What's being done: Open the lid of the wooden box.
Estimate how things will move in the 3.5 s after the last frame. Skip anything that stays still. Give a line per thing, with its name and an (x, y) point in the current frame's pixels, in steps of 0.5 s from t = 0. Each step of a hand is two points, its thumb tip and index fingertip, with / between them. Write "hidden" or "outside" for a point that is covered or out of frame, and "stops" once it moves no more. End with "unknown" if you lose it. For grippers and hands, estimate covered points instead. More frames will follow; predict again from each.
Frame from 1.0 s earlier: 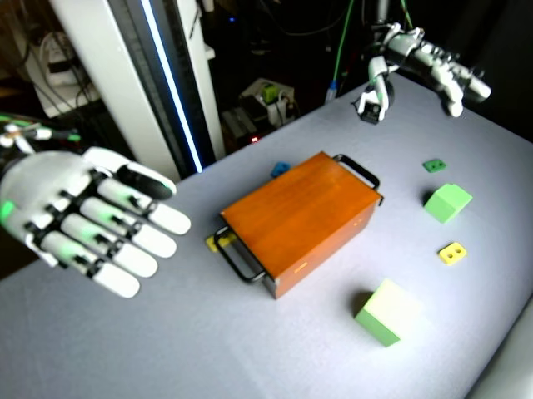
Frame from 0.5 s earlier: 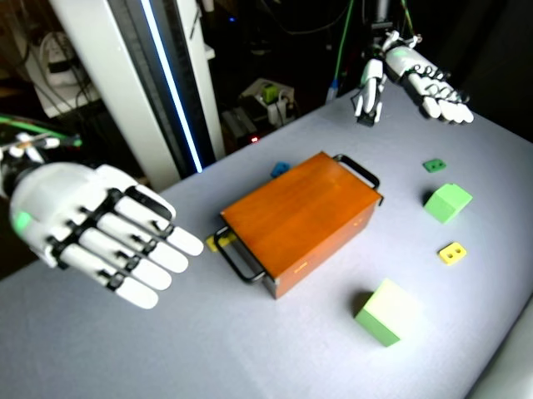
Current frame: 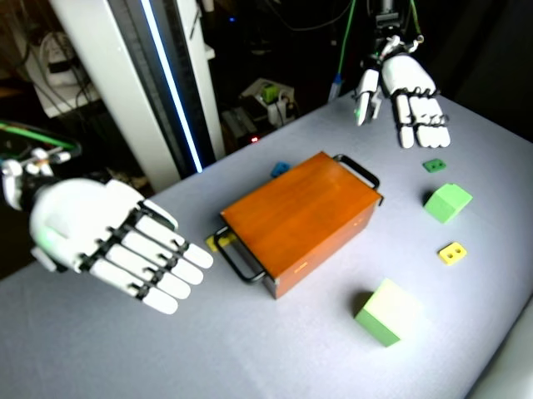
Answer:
orange wooden box with hinged lid: (301, 221) (301, 221) (301, 221) (301, 220) (302, 217) (310, 215) (326, 234) (340, 259)
left robot hand: (176, 227)/(211, 262) (180, 232)/(215, 269) (187, 235)/(223, 273) (195, 235)/(233, 272) (201, 227)/(240, 262) (206, 216)/(246, 250) (213, 222)/(252, 257) (220, 230)/(263, 262)
right robot hand: (360, 123)/(406, 146) (348, 133)/(387, 161) (336, 140)/(368, 170) (327, 143)/(354, 173) (328, 139)/(356, 166) (346, 131)/(380, 146) (362, 132)/(398, 148) (370, 141)/(407, 163)

